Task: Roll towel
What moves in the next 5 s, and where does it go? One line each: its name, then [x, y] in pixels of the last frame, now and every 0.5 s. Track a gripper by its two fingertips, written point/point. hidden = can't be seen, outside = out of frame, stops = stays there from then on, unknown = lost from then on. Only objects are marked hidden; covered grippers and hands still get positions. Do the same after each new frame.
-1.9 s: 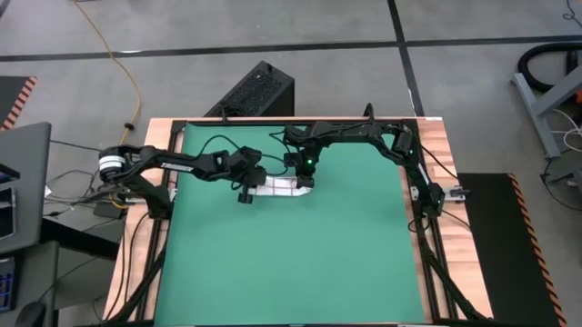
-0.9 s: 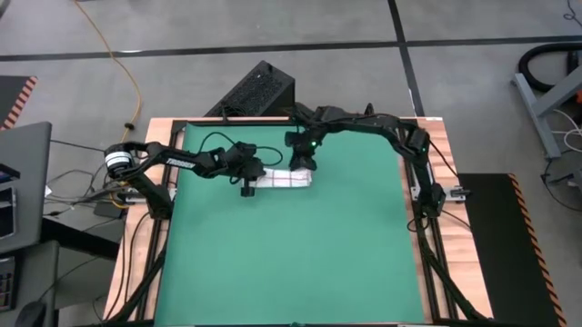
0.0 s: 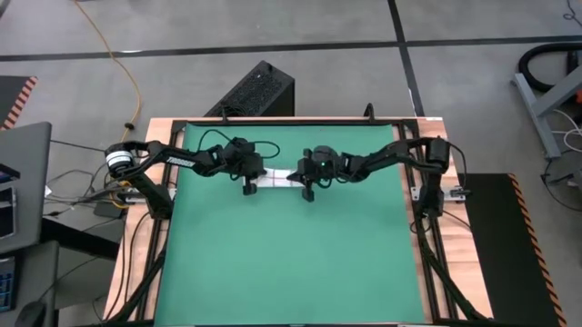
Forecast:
robot's left gripper: [266, 171]/[266, 171] [266, 172]/[266, 172] [267, 170]/[267, 170] [262, 171]/[262, 171] [257, 173]/[257, 173] [257, 175]/[257, 175] [260, 181]/[260, 181] [262, 183]/[262, 183] [262, 176]/[262, 176] [265, 179]/[265, 179] [258, 181]/[258, 181]

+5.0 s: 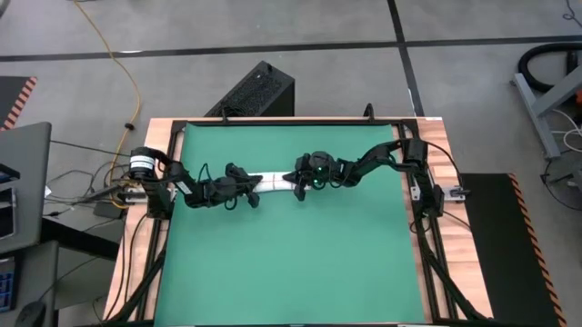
white checked towel: [277, 182] [279, 189] [280, 203] [282, 211] [281, 211] [280, 211] [280, 212] [282, 213] stops
robot's left gripper: [258, 181]/[258, 181] [261, 185]/[261, 185] [264, 209]/[264, 209] [264, 217]/[264, 217] [259, 212]/[259, 212] [253, 193]/[253, 193] [263, 196]/[263, 196] [261, 206]/[261, 206] [258, 212]/[258, 212] [257, 207]/[257, 207] [246, 189]/[246, 189]
robot's right gripper: [287, 182]/[287, 182] [289, 186]/[289, 186] [289, 208]/[289, 208] [293, 223]/[293, 223] [293, 222]/[293, 222] [294, 223]/[294, 222] [294, 222]/[294, 221] [294, 221]/[294, 221] [294, 219]/[295, 219] [294, 220]/[294, 219] [294, 200]/[294, 199]

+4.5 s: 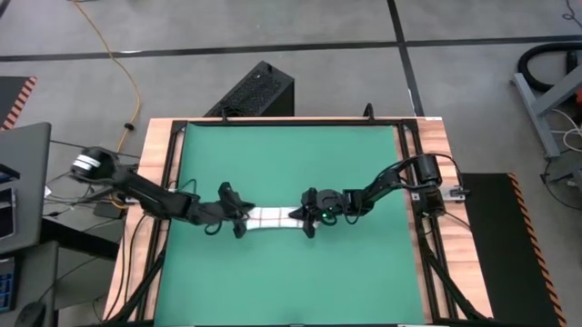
robot's left gripper: [257, 207]/[257, 207] [246, 189]/[246, 189] [225, 177]/[225, 177] [219, 181]/[219, 181] [227, 188]/[227, 188] stops
robot's right gripper: [294, 220]/[294, 219] [294, 200]/[294, 199] [347, 177]/[347, 176] [368, 177]/[368, 175] stops

